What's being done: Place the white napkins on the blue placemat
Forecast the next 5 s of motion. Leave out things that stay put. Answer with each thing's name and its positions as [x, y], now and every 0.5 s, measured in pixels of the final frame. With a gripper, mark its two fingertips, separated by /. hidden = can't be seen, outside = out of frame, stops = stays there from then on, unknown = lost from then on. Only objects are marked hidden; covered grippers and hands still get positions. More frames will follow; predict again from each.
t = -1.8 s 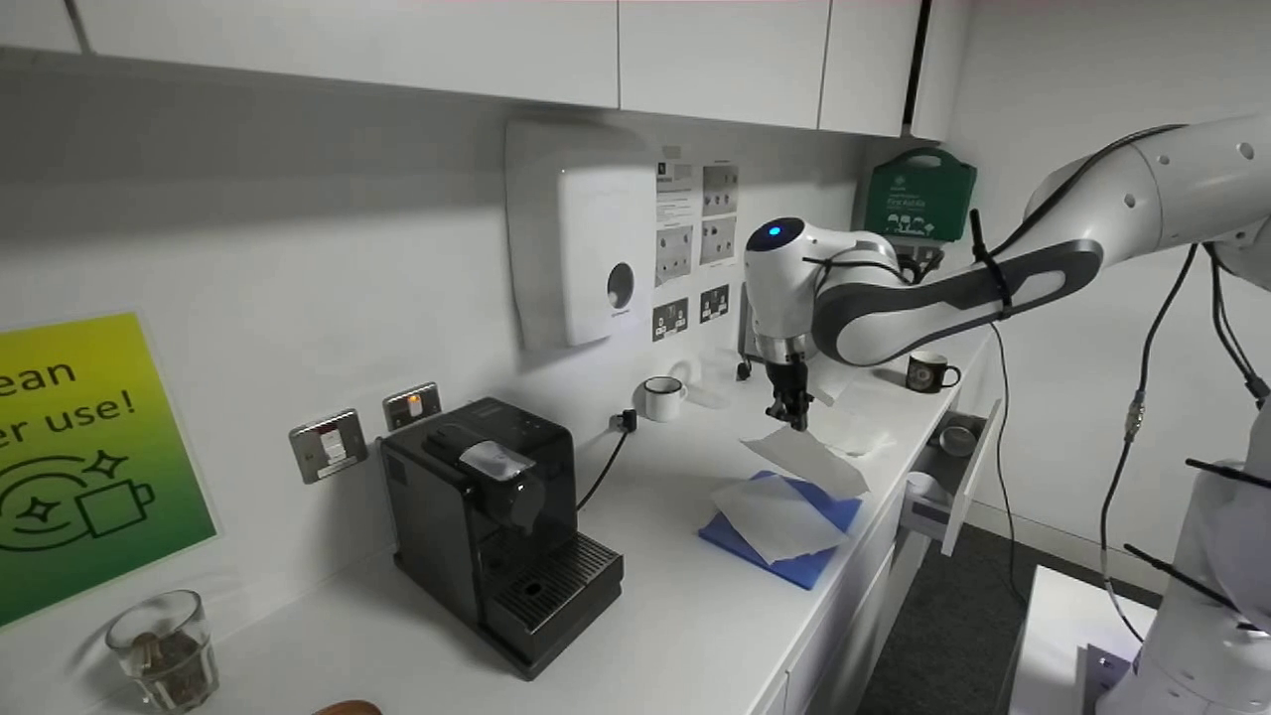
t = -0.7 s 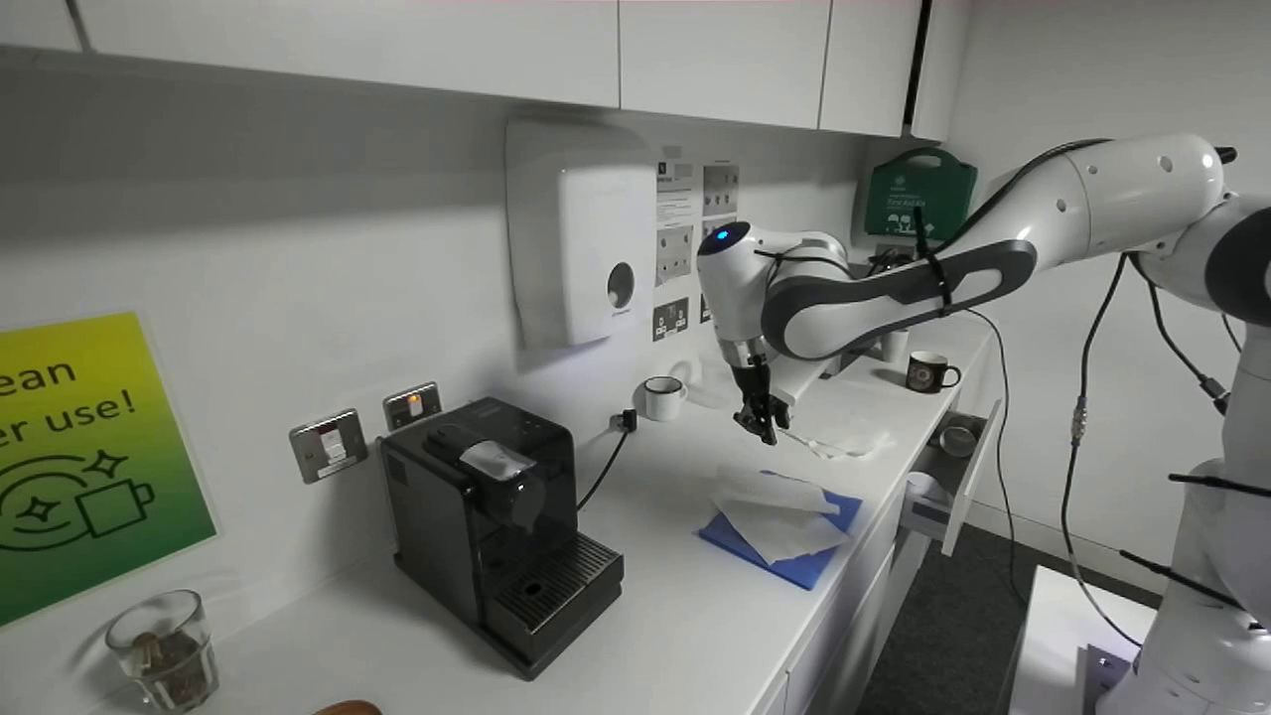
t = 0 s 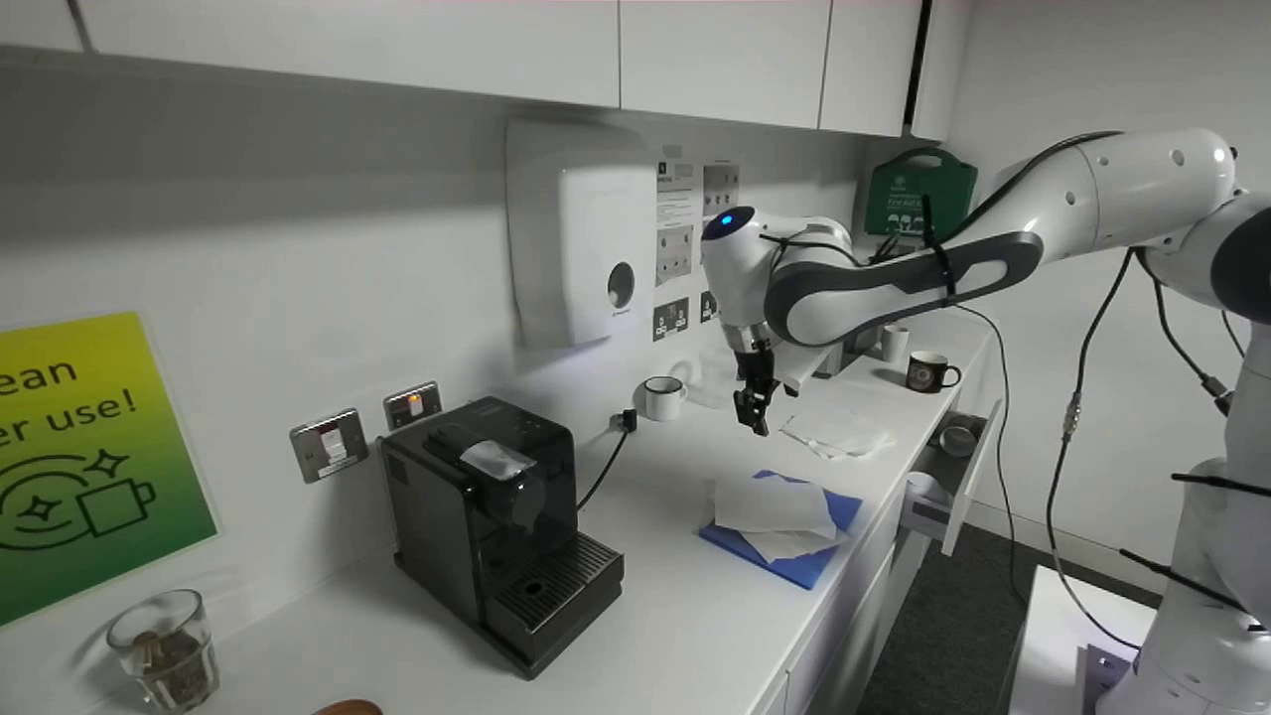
gripper: [791, 396]/[762, 432] [814, 355]/[792, 390] [840, 367]/[820, 392] [851, 382]/[839, 409] [850, 399]/[845, 430] [852, 412]/[853, 445] [855, 418]/[859, 453] [855, 425]/[864, 459] stops

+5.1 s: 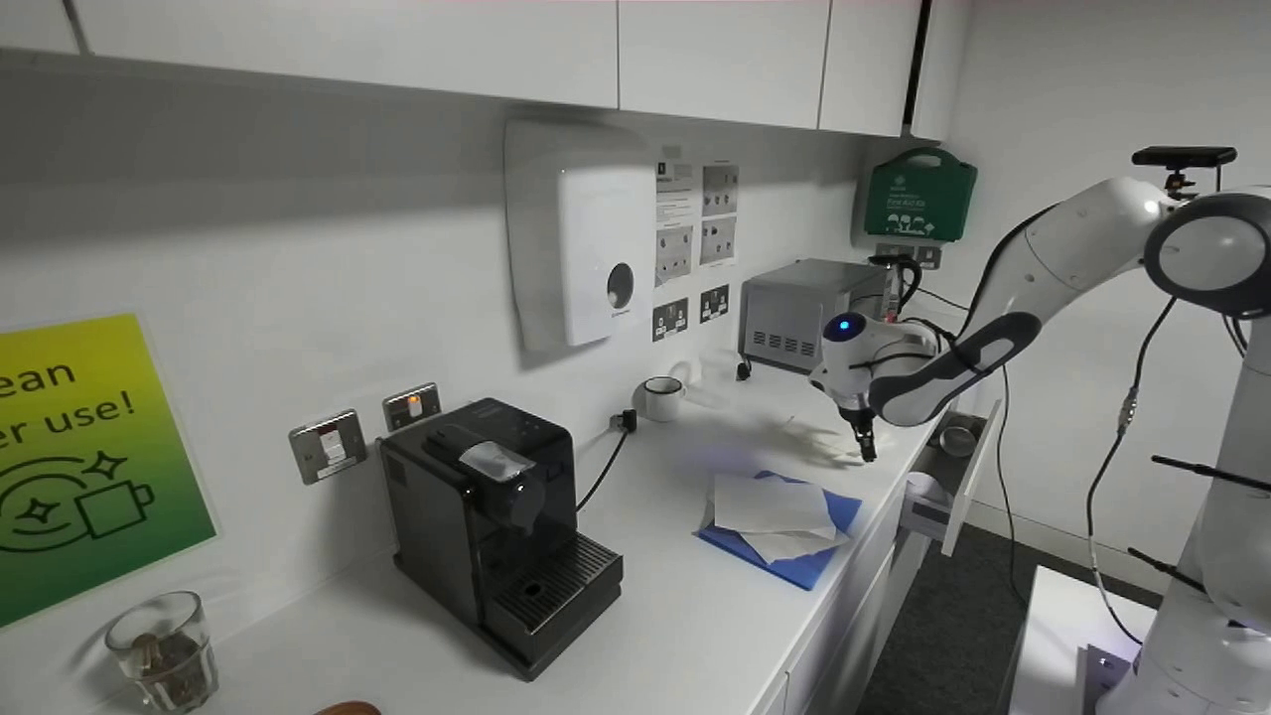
gripper: [859, 424]/[868, 458] [856, 419]/[864, 452] [856, 422]/[865, 456] [856, 421]/[865, 455] [857, 428]/[863, 450] [860, 440]/[861, 442] [858, 436]/[858, 436] [860, 417]/[860, 417] [859, 404]/[859, 404] [848, 405]/[848, 405] [839, 415]/[839, 415]

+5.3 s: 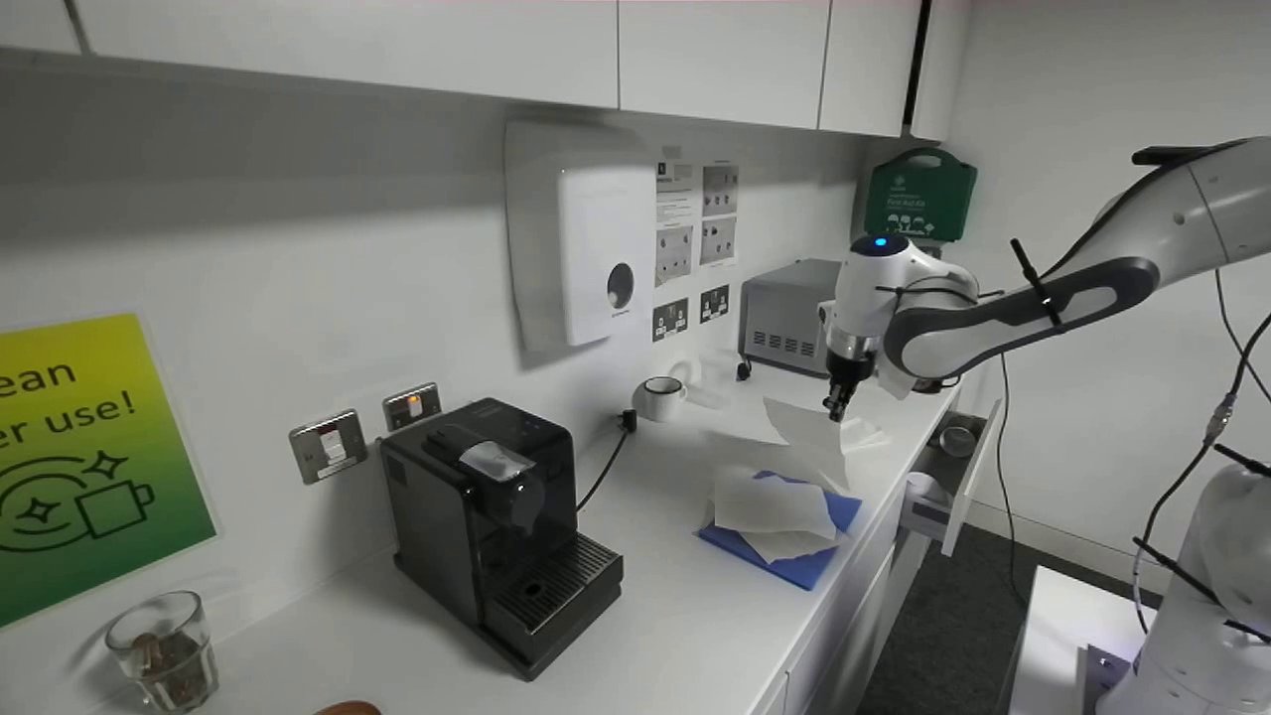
white napkin: [808, 439] [802, 445] [796, 452] [794, 459] [788, 472] [776, 494] [767, 506] stops
gripper: [835, 417]/[834, 418] [833, 414]/[833, 415] [831, 425]/[831, 425] [833, 433]/[833, 433] [824, 439]/[824, 440] [823, 427]/[817, 445] [825, 412]/[813, 450] [827, 376]/[821, 420] [837, 373]/[840, 415] [843, 380]/[848, 420] [829, 401]/[836, 438]

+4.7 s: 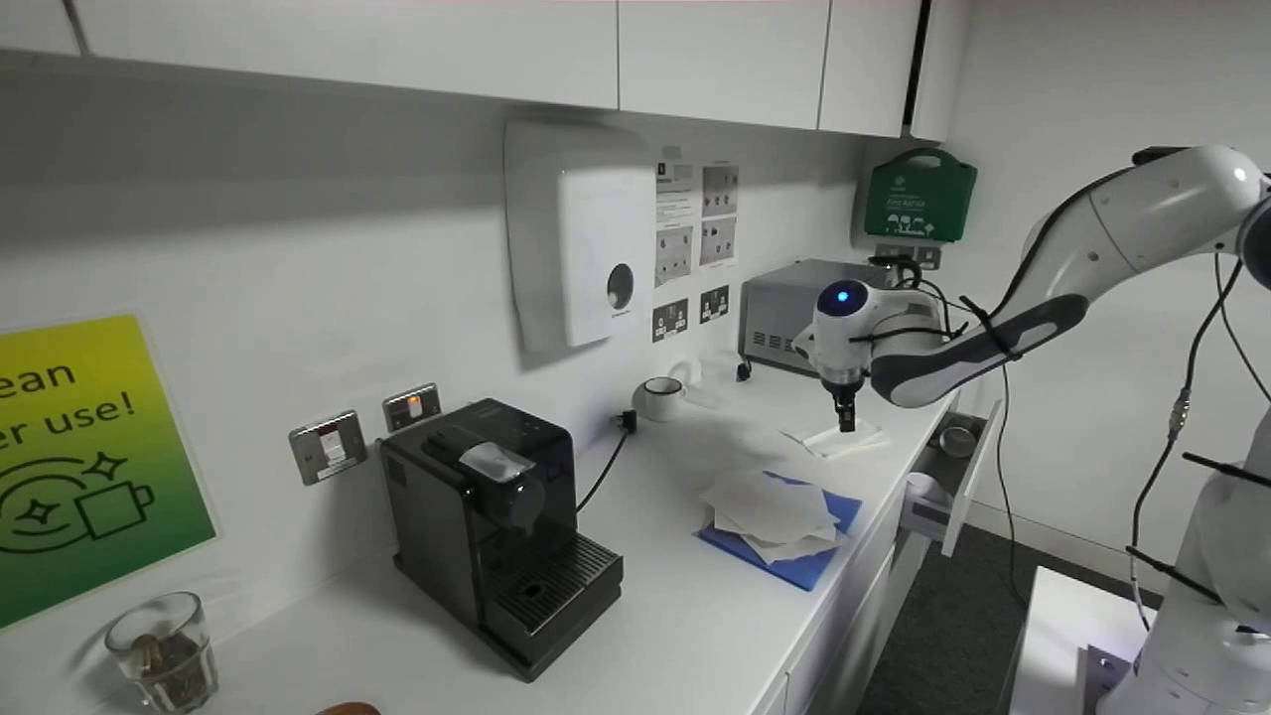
gripper: [838, 389]/[844, 427] [824, 406]/[833, 443] [820, 415]/[831, 450] [823, 417]/[835, 451] [821, 421]/[833, 455] [817, 424]/[829, 458] [816, 425]/[828, 459] [818, 424]/[830, 457] [821, 427]/[831, 453] [826, 439]/[828, 447] [828, 444]/[828, 444]

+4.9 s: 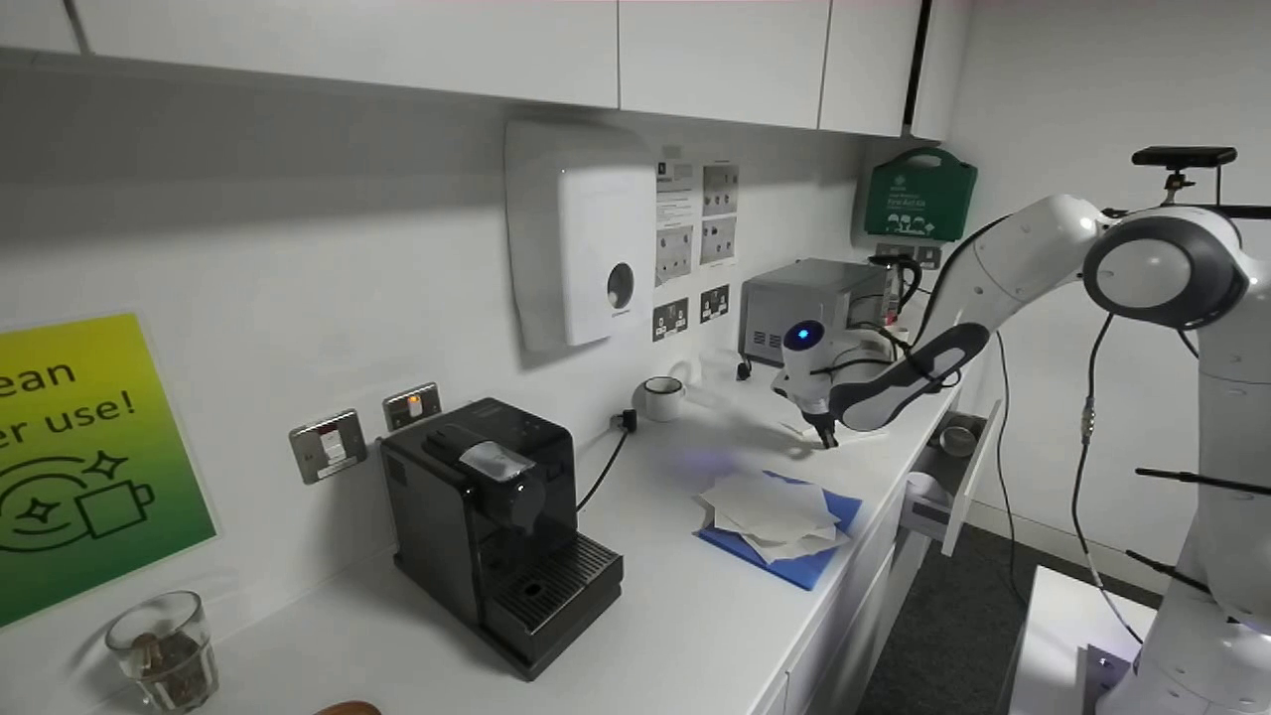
white napkin: [836, 435] [832, 427] [826, 421] [830, 416] [858, 395] [858, 399] [851, 424] [844, 451] [839, 469] [839, 465] [843, 444]
gripper: [828, 444]/[828, 444] [828, 427]/[828, 428] [833, 405]/[833, 406] [843, 393]/[843, 394] [864, 357]/[863, 357] [870, 341]/[870, 341] [852, 367]/[852, 367] [843, 396]/[843, 396] [845, 426]/[845, 426] [840, 427]/[840, 427] [852, 384]/[852, 384]

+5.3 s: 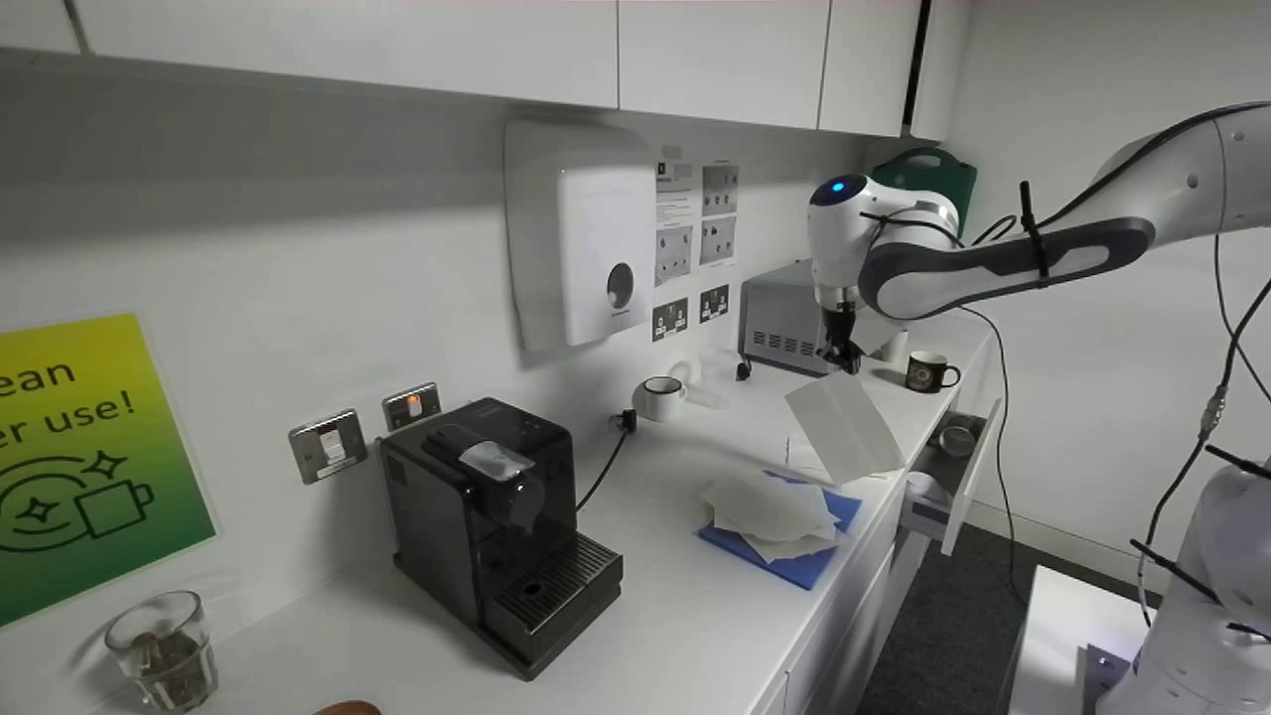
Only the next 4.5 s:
white napkin: [844, 427] [829, 430] [812, 449] [808, 457] [800, 457] [797, 463] [794, 470] [791, 482] [788, 497] [786, 508]
gripper: [851, 370]/[851, 370] [831, 373]/[831, 373] [815, 400]/[815, 400] [804, 417]/[804, 417] [782, 416]/[782, 416] [756, 420]/[756, 421] [761, 434]/[761, 434] [767, 443]/[766, 444] [773, 440]/[763, 452] [780, 422]/[756, 453]

